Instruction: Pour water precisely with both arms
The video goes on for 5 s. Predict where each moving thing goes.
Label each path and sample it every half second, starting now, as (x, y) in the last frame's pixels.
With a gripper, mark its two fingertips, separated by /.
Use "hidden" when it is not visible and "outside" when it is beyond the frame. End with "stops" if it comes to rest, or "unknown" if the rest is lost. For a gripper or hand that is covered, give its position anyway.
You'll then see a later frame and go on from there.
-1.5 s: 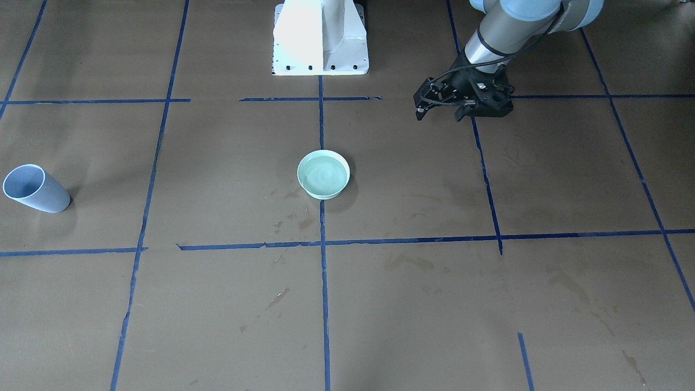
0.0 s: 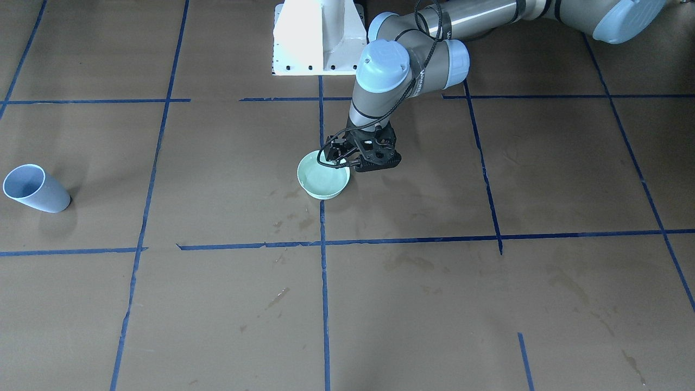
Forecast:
pale green bowl: (324, 175) (324, 174) (325, 174) (330, 174) (360, 175) (403, 176) (468, 174) (536, 165) (558, 160) stops
robot's left gripper: (373, 160)/(337, 165) (363, 166)/(333, 170) (349, 169)/(344, 170) (350, 170)/(349, 171) (375, 171)/(374, 171) (430, 176)/(429, 176) (498, 178)/(497, 178) (560, 169)/(559, 169) (580, 165)/(579, 165) stops

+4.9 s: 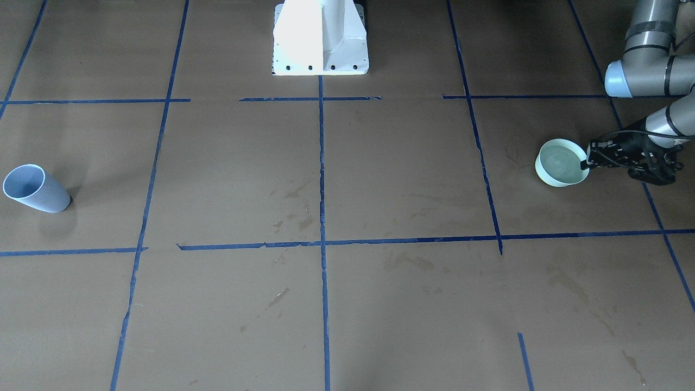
robot's left gripper: (582, 168)/(581, 167) (584, 169)/(583, 169) (591, 171)/(578, 167) (623, 174)/(593, 168) (674, 175)/(640, 169) outside/(663, 165) outside/(681, 149) outside outside stops

